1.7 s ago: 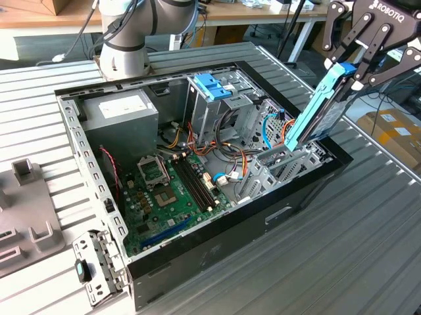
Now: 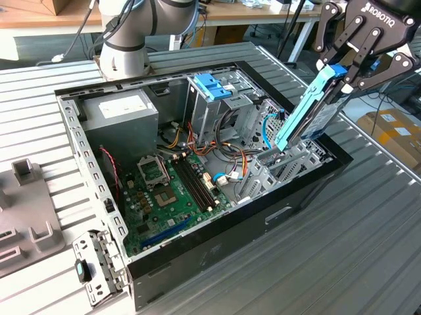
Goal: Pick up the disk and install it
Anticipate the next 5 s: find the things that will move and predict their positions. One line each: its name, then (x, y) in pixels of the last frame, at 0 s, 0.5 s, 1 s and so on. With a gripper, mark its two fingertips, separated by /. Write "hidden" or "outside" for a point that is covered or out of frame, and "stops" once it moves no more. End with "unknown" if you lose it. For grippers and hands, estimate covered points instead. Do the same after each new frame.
hard disk in blue caddy: (323, 106) (322, 106) (322, 107) (321, 107) (320, 109) (318, 110) (317, 111) stops
gripper: (317, 87)/(331, 100) (316, 88)/(329, 100) (316, 88)/(329, 101) (316, 89)/(329, 101) (314, 90)/(328, 102) (313, 92)/(326, 104) (312, 93)/(326, 105) stops

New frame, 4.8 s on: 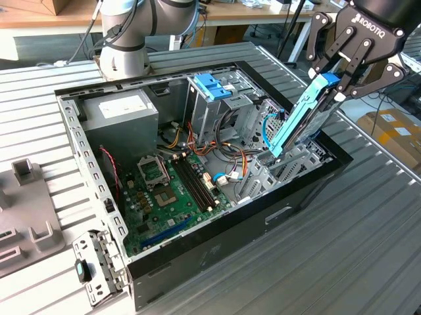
hard disk in blue caddy: (315, 112) (315, 113) (314, 114) (314, 114) (313, 115) (313, 116) (312, 116) (310, 118) stops
gripper: (310, 95)/(324, 107) (310, 95)/(323, 108) (309, 96)/(323, 108) (309, 97)/(322, 109) (308, 97)/(321, 109) (308, 98)/(321, 110) (306, 99)/(320, 111) (304, 100)/(317, 113) stops

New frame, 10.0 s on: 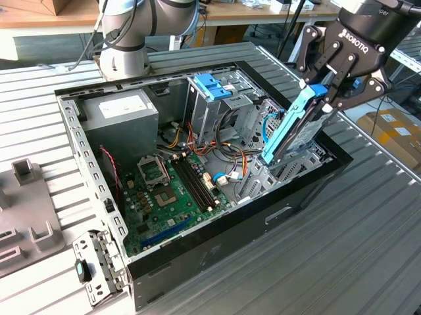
hard disk in blue caddy: (307, 121) (306, 121) (306, 121) (305, 121) (305, 122) (304, 124) (303, 125) (302, 126) stops
gripper: (301, 105)/(313, 117) (301, 104)/(312, 116) (300, 104)/(312, 117) (299, 104)/(311, 117) (299, 105)/(311, 117) (298, 107)/(310, 119) (297, 108)/(309, 120) (296, 110)/(308, 122) stops

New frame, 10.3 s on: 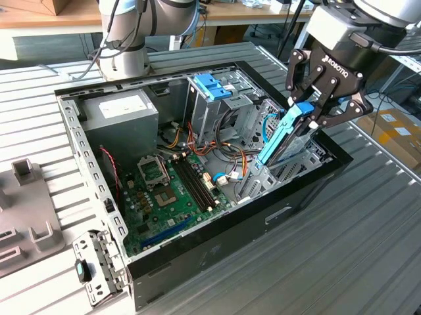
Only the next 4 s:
hard disk in blue caddy: (296, 136) (295, 137) (295, 138) (288, 147) (280, 159) (271, 170) stops

